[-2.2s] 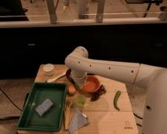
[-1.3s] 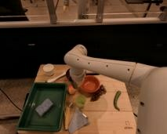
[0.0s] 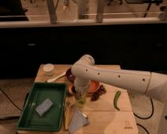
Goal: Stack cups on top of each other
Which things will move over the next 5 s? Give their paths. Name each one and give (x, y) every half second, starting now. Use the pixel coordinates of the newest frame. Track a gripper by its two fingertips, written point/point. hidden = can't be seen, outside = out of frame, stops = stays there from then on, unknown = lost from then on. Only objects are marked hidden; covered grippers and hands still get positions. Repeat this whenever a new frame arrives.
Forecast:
small dark cup: (77, 91) (79, 93) (80, 95) (80, 96) (80, 98) (81, 100) stops
robot's right gripper: (82, 97)/(81, 97) (84, 99)/(83, 99) (85, 100)/(84, 100) (88, 103)/(80, 99) (90, 105)/(78, 98) (89, 104)/(78, 98) (89, 102)/(79, 97) (93, 102)/(75, 94) (92, 101)/(74, 93) stops

